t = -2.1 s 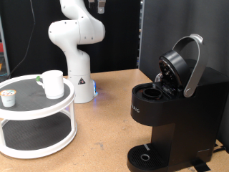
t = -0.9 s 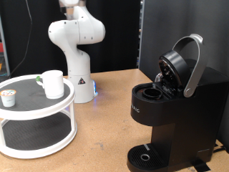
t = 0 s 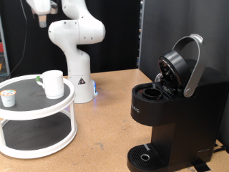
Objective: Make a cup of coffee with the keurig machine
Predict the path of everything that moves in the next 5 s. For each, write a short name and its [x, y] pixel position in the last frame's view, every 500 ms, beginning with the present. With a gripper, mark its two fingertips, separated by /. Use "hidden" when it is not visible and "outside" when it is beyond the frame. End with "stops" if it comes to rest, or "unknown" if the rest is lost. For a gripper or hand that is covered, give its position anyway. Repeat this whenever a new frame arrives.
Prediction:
white coffee pod with orange rim: [8, 98] [8, 98] [8, 98] [8, 98] [8, 98] [8, 98] [8, 98] [8, 98] [8, 98] [9, 94] [9, 83]
gripper: [44, 24]/[39, 19] [38, 27]/[33, 21] [16, 35]/[15, 29] [6, 39]/[6, 33] [5, 41]/[4, 34] [8, 57]/[7, 51] [9, 75]/[8, 67] [10, 88]/[9, 79] [10, 97]/[9, 87] [10, 100]/[9, 90] [9, 97]/[9, 92]

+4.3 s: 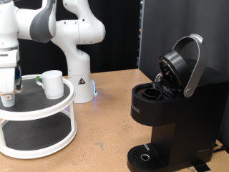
white coffee pod with orange rim: [8, 98] [9, 87] [10, 77] [19, 71] [40, 72] [61, 71] [79, 69] [96, 64] [116, 58] [124, 54] [126, 59]
gripper: [10, 99]/[9, 89] [9, 98]/[9, 92] [10, 89]/[10, 83] [10, 69]/[9, 65] [24, 70]/[23, 66] [46, 70]/[45, 67] [64, 70]/[64, 67] [86, 66]/[85, 62] [102, 61]/[99, 58] [123, 54]/[118, 51] [126, 51]/[121, 49]

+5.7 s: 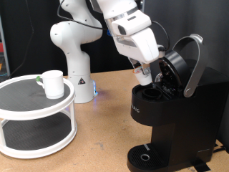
white coffee pod with orange rim: [143, 76] [149, 81] [151, 86] [151, 89] [152, 92] [152, 94] stops
gripper: [137, 68]/[131, 65] [148, 74]/[141, 70] [153, 80]/[146, 77] [155, 84]/[148, 80] [155, 88]/[147, 84] [156, 93]/[146, 85] [154, 93]/[143, 84] [134, 81]/[125, 74] [130, 73]/[123, 67] [141, 45]/[134, 40] [142, 25]/[133, 21]

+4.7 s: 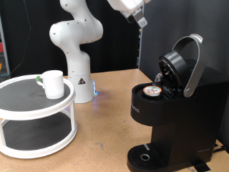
black Keurig lid with silver handle: [182, 66] [182, 66] [182, 66] [182, 66] [182, 66] [182, 66] [182, 66] [182, 66] [182, 66] [179, 66] [172, 69]
gripper: [142, 31]/[134, 27] [147, 29]/[138, 26] [180, 35]/[165, 32] [197, 28]/[181, 26] [200, 25]/[192, 24] [198, 28]/[198, 28] [200, 35]/[200, 35] [203, 32]/[203, 32] [204, 32]/[204, 32] [202, 38]/[202, 38] [185, 34]/[185, 34]

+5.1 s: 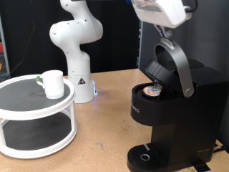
black Keurig lid with silver handle: [170, 70] [167, 75] [163, 80] [162, 84] [162, 86] stops
gripper: [180, 34]/[180, 34] [162, 40]/[162, 40] [151, 51]/[151, 51] [140, 64]/[140, 64] [134, 76]/[134, 76] [130, 88]/[130, 88] [128, 95]/[128, 95] [129, 96]/[129, 96] [127, 92]/[127, 92] [124, 83]/[124, 83] [127, 77]/[127, 77]

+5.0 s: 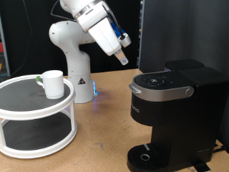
gripper: [127, 77]/[127, 77] [126, 64]/[126, 64] [121, 66]/[121, 66] [107, 56]/[107, 56] [102, 52]/[102, 52] [83, 43]/[83, 43] [79, 45]/[79, 45] [64, 38]/[64, 38] [56, 34]/[56, 34] [48, 36]/[48, 36] [44, 37]/[44, 37]

